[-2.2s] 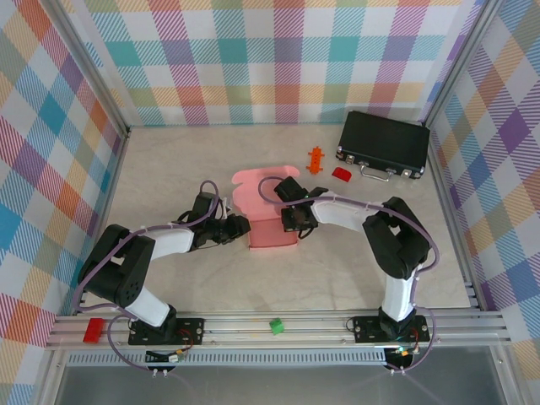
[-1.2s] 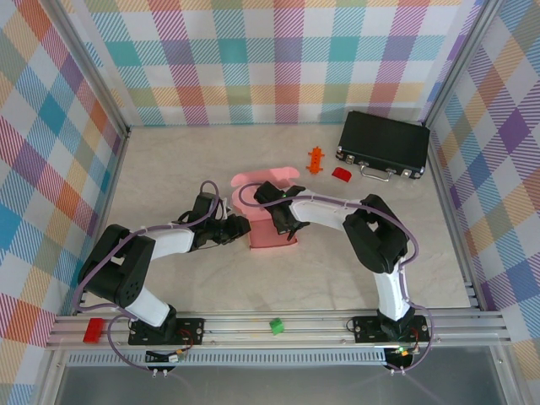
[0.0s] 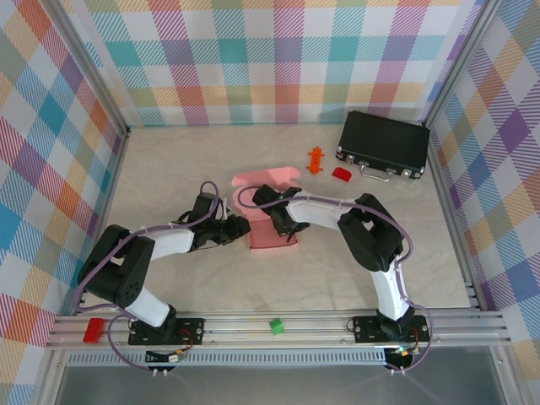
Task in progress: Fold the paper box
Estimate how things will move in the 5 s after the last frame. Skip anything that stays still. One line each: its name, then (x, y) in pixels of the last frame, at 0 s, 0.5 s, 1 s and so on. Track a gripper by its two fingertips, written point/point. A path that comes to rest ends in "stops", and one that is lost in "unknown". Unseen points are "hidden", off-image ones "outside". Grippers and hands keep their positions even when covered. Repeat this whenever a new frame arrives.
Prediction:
robot's left gripper: (246, 231)/(251, 229) (246, 231)/(250, 229) (246, 231)/(250, 229) (246, 233)/(251, 230) (241, 227)/(252, 222) (218, 210)/(237, 208) (215, 187)/(234, 188) (225, 190)/(241, 193) (229, 193)/(241, 195) stops
robot's right gripper: (294, 225)/(298, 224) (295, 227)/(300, 226) (294, 228)/(301, 226) (292, 228)/(302, 226) (289, 225)/(304, 224) (299, 203)/(316, 203) (306, 175)/(319, 172) (296, 184)/(306, 178) (293, 191)/(301, 184) (292, 192)/(297, 188) (293, 191)/(297, 188)

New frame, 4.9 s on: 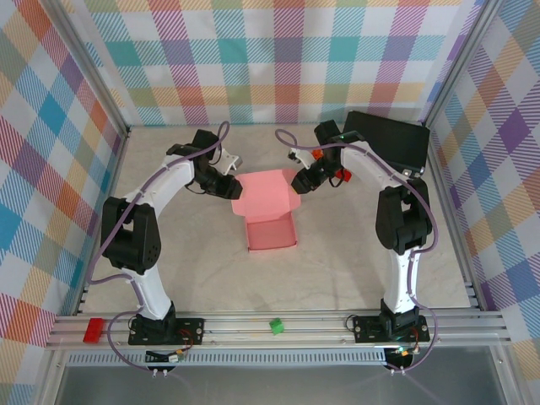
pink paper box: (267, 208) (268, 208) (268, 205) (268, 198) (267, 193) (266, 194) (265, 195) (265, 196) (265, 197) (265, 199) (265, 201)
robot's left gripper: (232, 195)/(238, 196) (235, 197)/(237, 198) (238, 195)/(238, 195) (241, 181)/(241, 181) (242, 180)/(242, 180) (242, 182)/(242, 182) (239, 185)/(240, 185) (239, 186)/(239, 186) (239, 188)/(240, 188) (239, 190)/(240, 190) (239, 192)/(239, 192)

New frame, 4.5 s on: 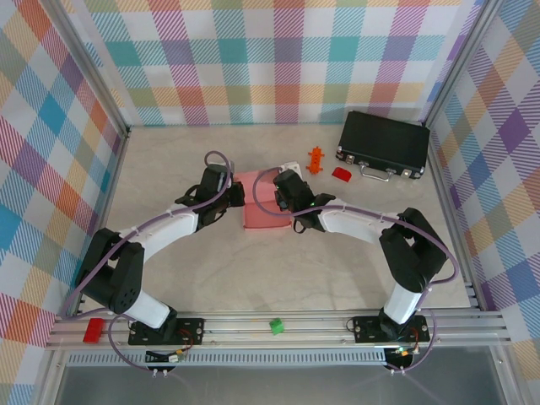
pink paper box: (265, 199) (265, 201) (266, 204) (266, 206) (265, 209) (265, 213) stops
robot's left gripper: (239, 190)/(240, 190) (239, 192)/(239, 192) (240, 195)/(240, 195) (242, 196)/(242, 196) (242, 199)/(242, 198) (242, 202)/(242, 202) (242, 205)/(243, 205) (242, 215)/(244, 215) (241, 226)/(243, 225) (240, 227)/(243, 227) (235, 228)/(241, 228)
robot's right gripper: (286, 189)/(290, 188) (287, 196)/(290, 195) (286, 198)/(292, 197) (291, 201)/(292, 201) (290, 203)/(291, 203) (290, 206)/(291, 206) (289, 209)/(291, 209) (287, 214)/(291, 214) (285, 220)/(291, 220) (287, 223)/(295, 222) (287, 225)/(299, 224)

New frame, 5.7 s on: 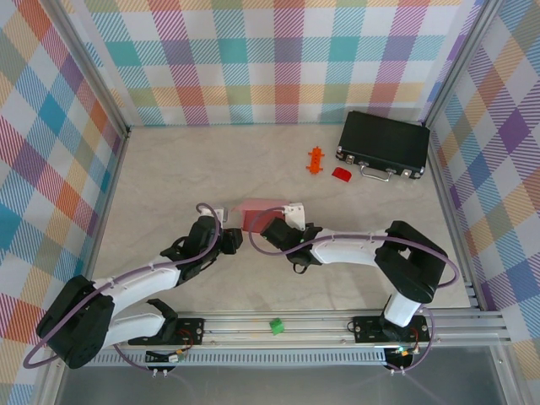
robot's left gripper: (231, 232)/(239, 232) (227, 234)/(236, 234) (213, 223)/(222, 223) (236, 187)/(247, 186) (247, 198)/(257, 199) (249, 202)/(258, 203) (248, 206)/(257, 207) (248, 211)/(257, 212) (249, 215)/(258, 216) (238, 208)/(252, 208) (240, 227)/(252, 227)
robot's right gripper: (287, 230)/(304, 228) (289, 231)/(305, 229) (288, 232)/(305, 230) (288, 232)/(305, 230) (291, 232)/(308, 230) (293, 234)/(311, 231) (304, 241)/(323, 238) (321, 236)/(342, 236) (295, 223)/(313, 222) (286, 220)/(301, 219) (284, 224)/(294, 223)

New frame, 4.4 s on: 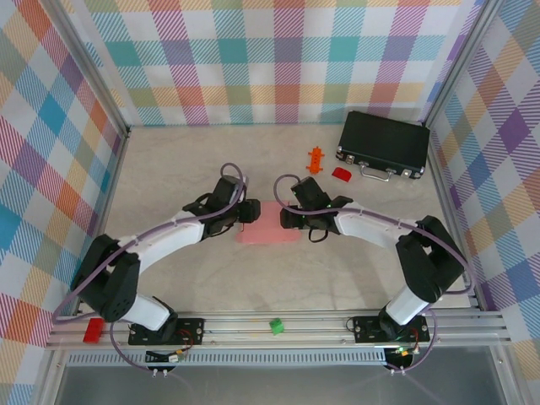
robot's left gripper: (242, 206)/(255, 207) (238, 227)/(251, 228) (242, 226)/(251, 226) (245, 236)/(254, 233) (222, 215)/(245, 212) (236, 201)/(251, 203) (238, 219)/(249, 217) (236, 219)/(248, 216) (240, 222)/(247, 220) stops
robot's right gripper: (286, 218)/(303, 217) (285, 226)/(296, 225) (282, 219)/(290, 218) (276, 207)/(285, 203) (284, 192)/(300, 189) (284, 222)/(298, 227) (276, 220)/(289, 225) (274, 220)/(286, 225) (272, 220)/(281, 225) (269, 221)/(275, 225) (267, 221)/(273, 225)

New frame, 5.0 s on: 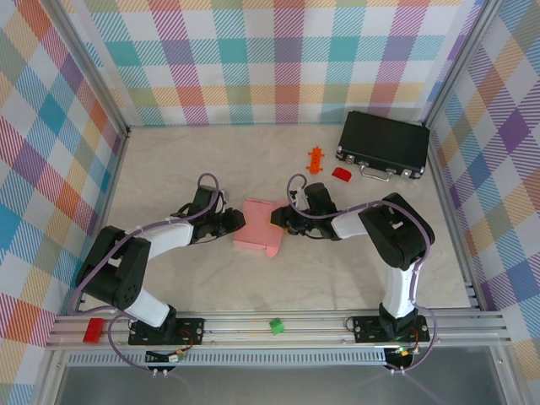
pink paper box: (261, 225) (261, 221) (261, 217) (262, 215) (262, 215) (262, 215) (263, 214) stops
robot's left gripper: (238, 224)/(244, 222) (240, 220)/(247, 218) (241, 219)/(249, 215) (244, 226)/(252, 222) (235, 225)/(245, 220) (233, 219)/(243, 215) (246, 205)/(255, 202) (250, 200)/(259, 197) (228, 175)/(250, 174) (252, 186)/(276, 200) (258, 194)/(277, 210)
robot's right gripper: (267, 221)/(273, 225) (267, 217)/(272, 220) (263, 209)/(268, 212) (253, 200)/(258, 202) (254, 198)/(262, 201) (267, 197)/(277, 199) (274, 226)/(281, 227) (267, 232)/(273, 233) (278, 225)/(285, 227) (309, 224)/(316, 226) (316, 225)/(324, 228)

